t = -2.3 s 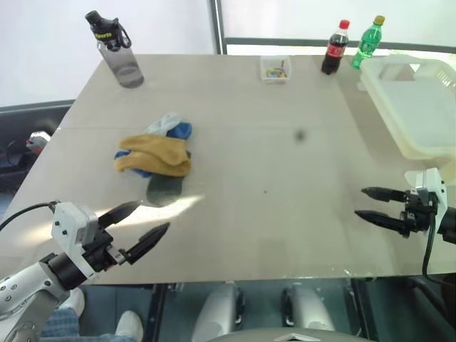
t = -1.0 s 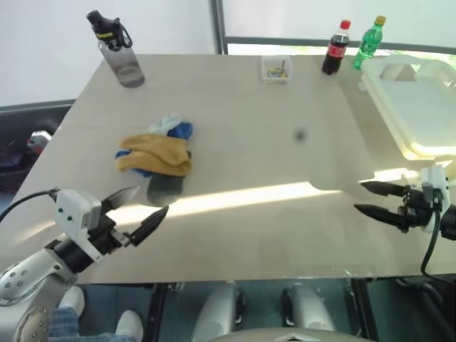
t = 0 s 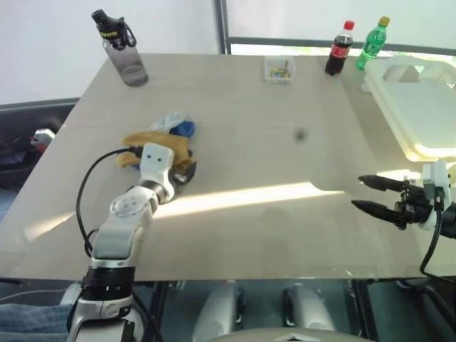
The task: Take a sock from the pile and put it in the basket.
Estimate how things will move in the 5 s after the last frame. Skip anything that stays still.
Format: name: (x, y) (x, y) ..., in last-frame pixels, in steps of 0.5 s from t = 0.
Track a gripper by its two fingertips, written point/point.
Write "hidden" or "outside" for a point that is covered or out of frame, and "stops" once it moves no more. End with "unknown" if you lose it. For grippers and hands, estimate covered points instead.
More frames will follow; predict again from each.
mustard yellow sock: (158, 146) (161, 145) (220, 157) (275, 167) (295, 173) (297, 176) (297, 178) (294, 178) (292, 179) (293, 186) (293, 192)
left gripper: (165, 154)/(197, 162) (176, 155)/(187, 157) (240, 167)/(245, 169) (299, 175)/(312, 184) (285, 157)/(301, 171) (260, 156)/(274, 170) (255, 175)/(268, 190) (249, 183)/(263, 198) (247, 185)/(261, 199) stops
right gripper: (358, 178)/(351, 201) (358, 177)/(351, 200) (358, 176)/(350, 199) (359, 177)/(351, 199) (359, 178)/(349, 200) (351, 180)/(339, 200) (338, 184)/(324, 200) (327, 188)/(315, 199) (323, 189)/(315, 194) (323, 190)/(313, 202) (327, 189)/(316, 206)

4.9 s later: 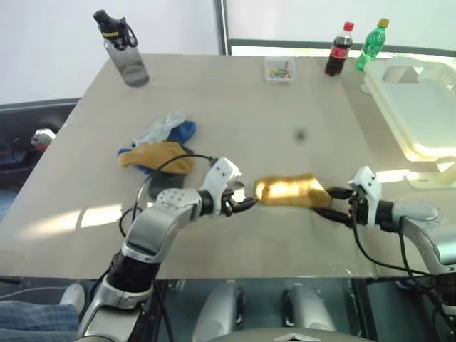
mustard yellow sock: (157, 157) (157, 157) (157, 157) (159, 156) (172, 152) (205, 147) (210, 146) (181, 149) (175, 151) (176, 150) (182, 147)
dark green sock: (170, 174) (170, 174) (170, 174) (170, 173) (181, 169) (207, 163) (208, 163) (177, 168) (172, 168) stops
blue sock: (157, 148) (157, 148) (157, 148) (157, 148) (157, 148) (157, 149) (152, 151) (143, 151) (139, 150) stops
white sock: (160, 130) (160, 130) (160, 130) (160, 130) (160, 129) (159, 130) (155, 131) (150, 131) stops
left gripper: (244, 185)/(259, 200) (218, 178)/(236, 191) (184, 170)/(209, 180) (176, 165)/(194, 172) (195, 161)/(201, 163) (225, 155)/(231, 157) (221, 157)/(227, 159) (178, 163)/(193, 168) (166, 163)/(194, 172) (172, 162)/(192, 168) (187, 157)/(193, 159)
right gripper: (323, 190)/(311, 208) (339, 180)/(329, 199) (354, 168)/(346, 191) (358, 162)/(350, 187) (358, 162)/(349, 187) (356, 163)/(347, 187) (356, 164)/(347, 188) (356, 165)/(347, 189) (355, 164)/(346, 188) stops

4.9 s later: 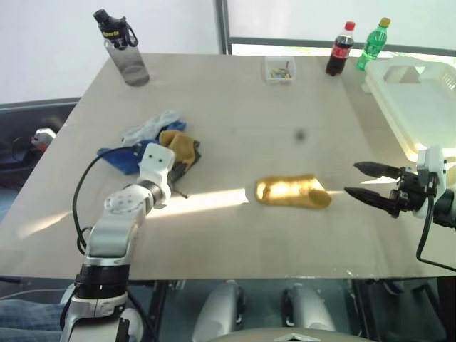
mustard yellow sock: (177, 149) (211, 143) (272, 145) (296, 150) (297, 149) (297, 148) (297, 148) (296, 147) (293, 158) (292, 176) (292, 185)
left gripper: (180, 161)/(187, 163) (221, 145)/(226, 147) (281, 145)/(286, 147) (311, 143)/(315, 146) (292, 139)/(295, 142) (273, 135)/(276, 138) (272, 134)/(275, 137) (271, 133)/(274, 136) (265, 151)/(268, 154) (260, 174)/(263, 177) (264, 186)/(268, 189)
right gripper: (353, 165)/(343, 188) (351, 160)/(341, 185) (349, 158)/(339, 183) (344, 161)/(333, 183) (330, 162)/(322, 175) (315, 163)/(311, 167) (315, 162)/(313, 165) (315, 162)/(313, 165) (320, 164)/(317, 168) (324, 173)/(321, 177) (322, 180)/(319, 183)

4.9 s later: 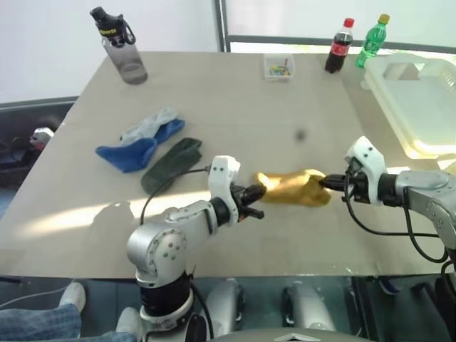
mustard yellow sock: (293, 190) (293, 190) (293, 191) (294, 192) (293, 192) (295, 193) (306, 190) (307, 191) stops
mustard yellow sock: (292, 185) (293, 186) (293, 190) (294, 190) (292, 190) (294, 191) (305, 187) (307, 188) stops
left gripper: (263, 185)/(267, 188) (266, 190)/(270, 194) (262, 195)/(268, 199) (268, 190)/(274, 194) (251, 180)/(255, 183) (275, 185)/(280, 189) (286, 166)/(289, 170) (303, 173)/(306, 176) (307, 172)/(310, 175) (309, 176)/(312, 179) (316, 178)/(319, 181)
right gripper: (321, 180)/(318, 182) (324, 181)/(321, 184) (333, 186)/(322, 201) (322, 174)/(306, 187) (321, 172)/(304, 186) (318, 175)/(303, 189) (317, 175)/(304, 191) (319, 173)/(311, 199) (317, 165)/(313, 194) (341, 162)/(328, 182) (334, 173)/(320, 189)

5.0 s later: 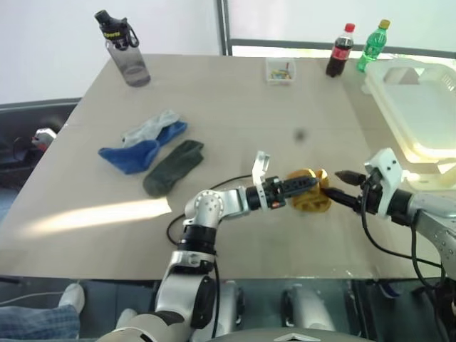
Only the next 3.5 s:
mustard yellow sock: (309, 192) (310, 192) (309, 194) (307, 197) (305, 197) (319, 177) (369, 140) (428, 117)
mustard yellow sock: (309, 190) (310, 190) (309, 192) (307, 196) (305, 195) (319, 176) (369, 139) (428, 115)
blue sock: (141, 150) (141, 150) (140, 150) (139, 151) (139, 151) (140, 150) (137, 150) (131, 152)
white sock: (151, 128) (151, 128) (150, 128) (149, 130) (149, 130) (149, 129) (147, 128) (142, 130)
left gripper: (316, 178)/(319, 181) (316, 183)/(319, 187) (316, 191)/(320, 197) (263, 176)/(275, 193) (258, 168)/(269, 188) (253, 158)/(263, 180) (253, 149)/(264, 172) (252, 141)/(264, 165)
right gripper: (334, 173)/(320, 189) (323, 169)/(309, 190) (327, 182)/(312, 199) (318, 183)/(301, 199) (309, 192)/(301, 197) (319, 174)/(314, 176) (370, 136)/(366, 138) (432, 110)/(428, 113)

